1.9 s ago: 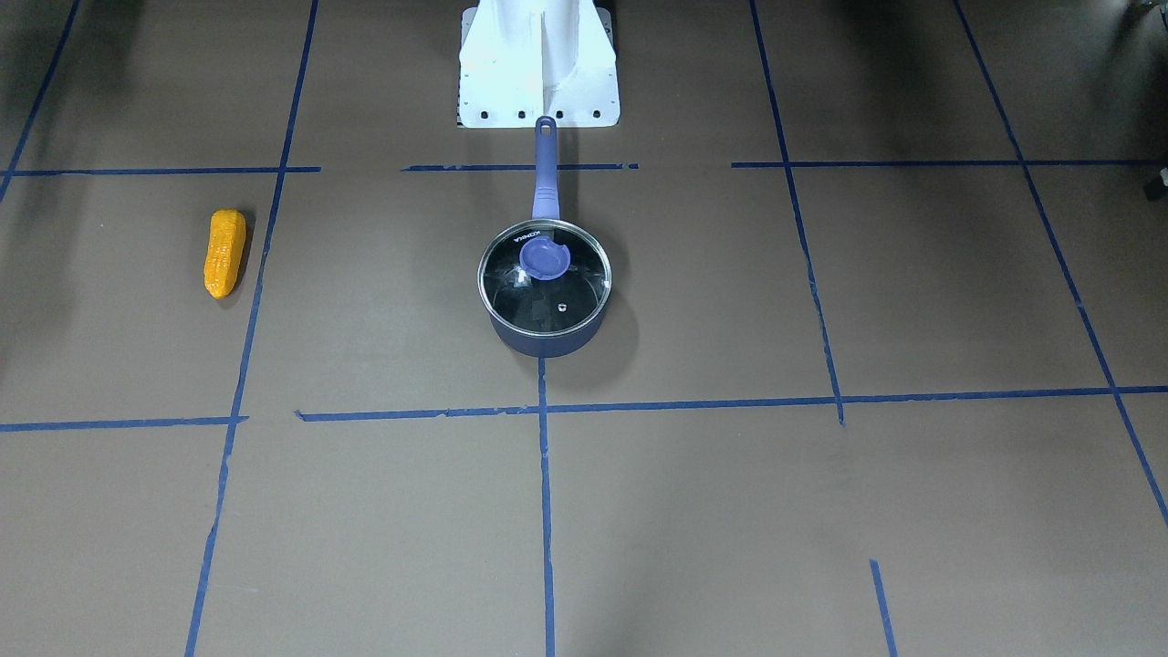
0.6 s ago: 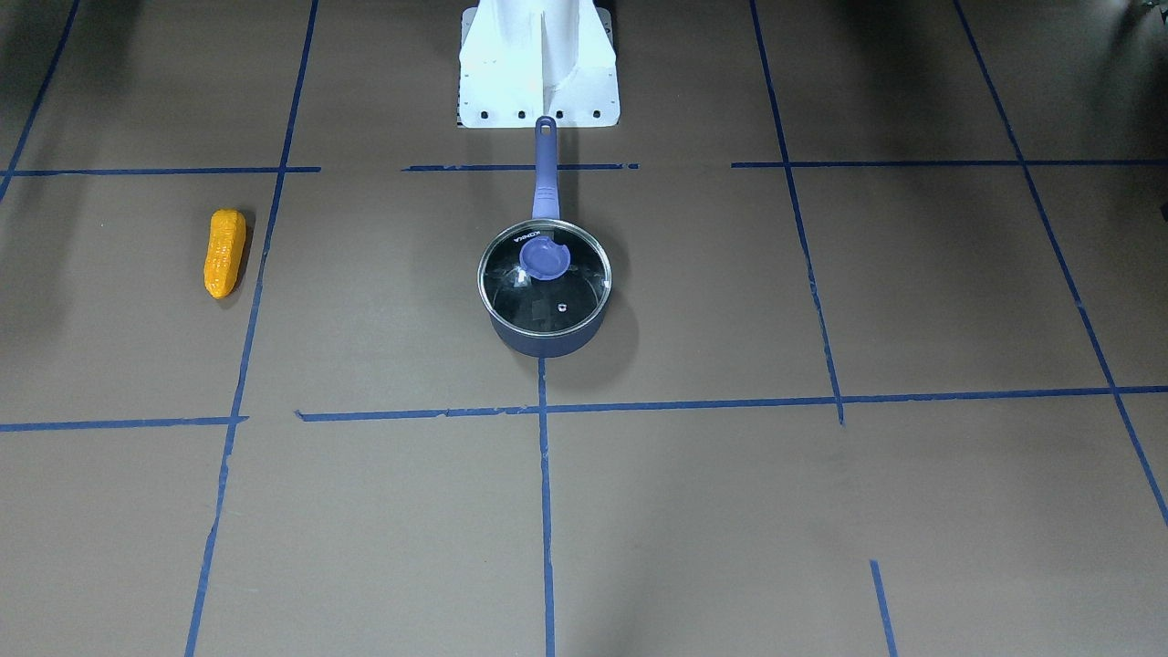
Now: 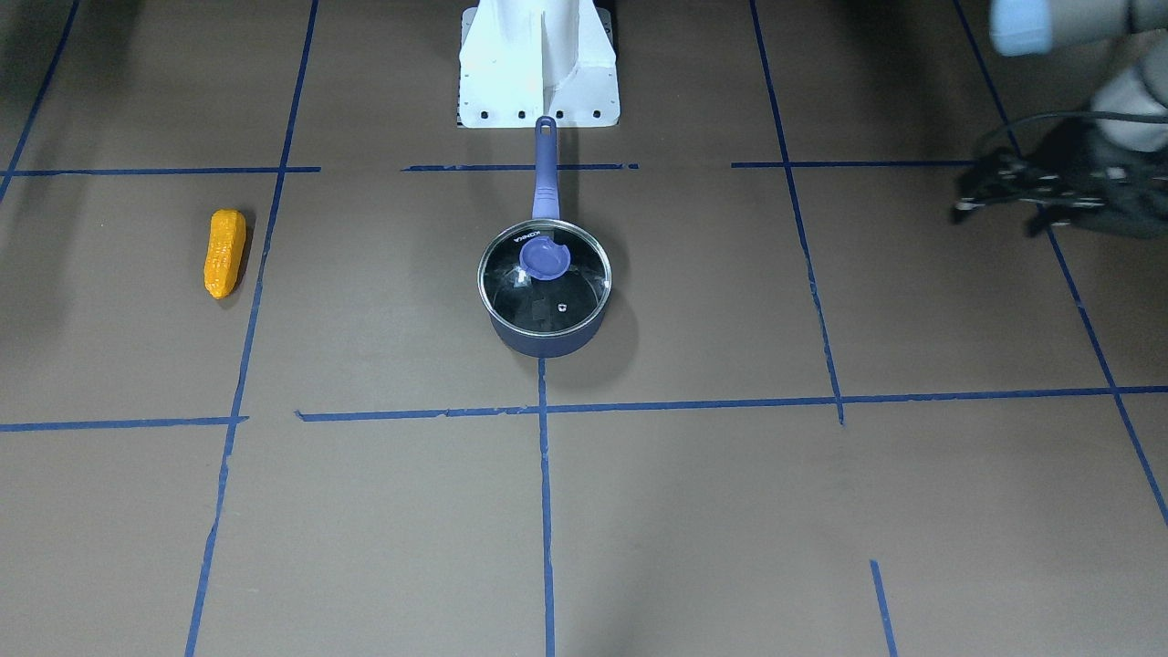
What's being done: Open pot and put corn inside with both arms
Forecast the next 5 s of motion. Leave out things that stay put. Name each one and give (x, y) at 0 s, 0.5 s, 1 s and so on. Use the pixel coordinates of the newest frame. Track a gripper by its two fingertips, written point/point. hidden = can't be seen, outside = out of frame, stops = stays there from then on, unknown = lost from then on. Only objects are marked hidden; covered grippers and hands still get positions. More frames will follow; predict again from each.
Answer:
glass lid with blue knob: (544, 276) (544, 276) (544, 276) (544, 276) (543, 276) (539, 277) (571, 276) (647, 274) (723, 272) (730, 286) (732, 288)
robot's left gripper: (1026, 230)/(956, 218) (751, 197)/(682, 194) (620, 195)/(550, 196) (578, 230)/(510, 231) (576, 249)/(508, 251) (571, 262)/(511, 264) (565, 253)/(516, 254) (678, 236)/(629, 233) (751, 257)/(705, 254) (760, 277)/(717, 274) (774, 267)/(715, 262)

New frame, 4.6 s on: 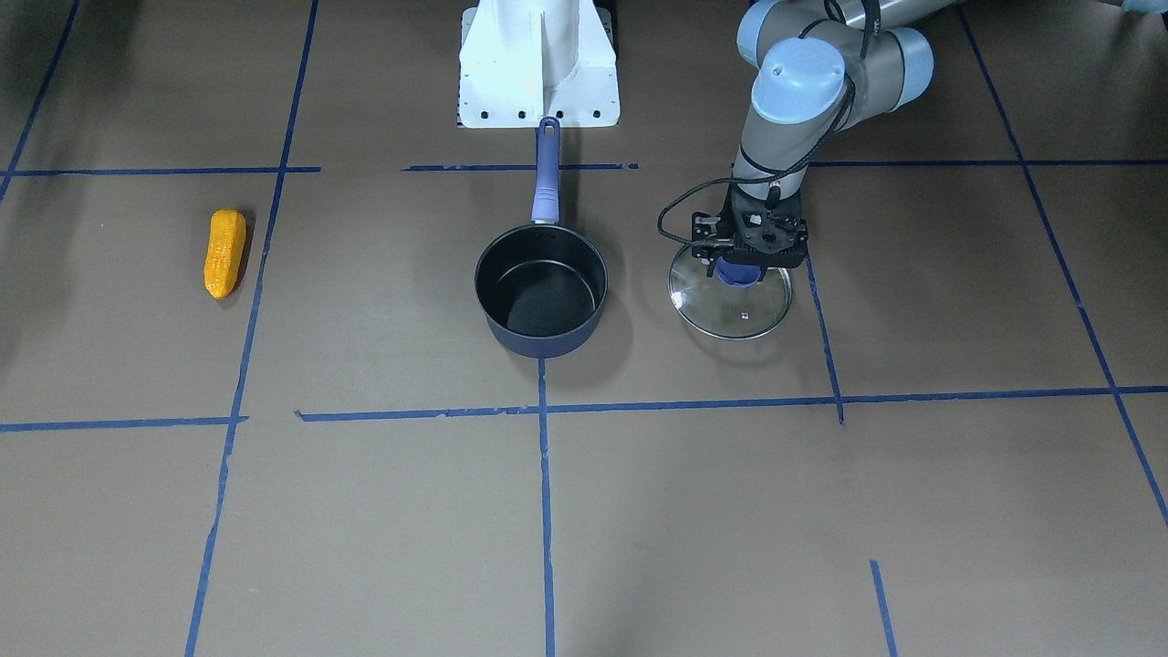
yellow corn cob: (224, 252) (224, 252) (224, 252) (224, 252) (227, 252) (243, 256) (282, 258) (423, 250) (509, 260) (544, 288) (560, 300)
robot's left gripper: (762, 277)/(719, 274) (781, 264)/(719, 258) (878, 234)/(812, 231) (962, 235)/(890, 231) (968, 238)/(896, 234) (969, 238)/(896, 235) (1002, 233)/(929, 226) (1029, 234)/(957, 224) (1031, 235)/(958, 226) (1034, 239)/(961, 230) (1098, 257)/(1023, 244)
robot's right gripper: outside outside (49, 239)/outside (204, 248)/(149, 252) (245, 251)/(191, 251) (245, 252)/(212, 253) (299, 255)/(276, 256) (466, 230)/(441, 228) (535, 229)/(510, 227) (547, 236)/(508, 232) (439, 229)/(378, 224)

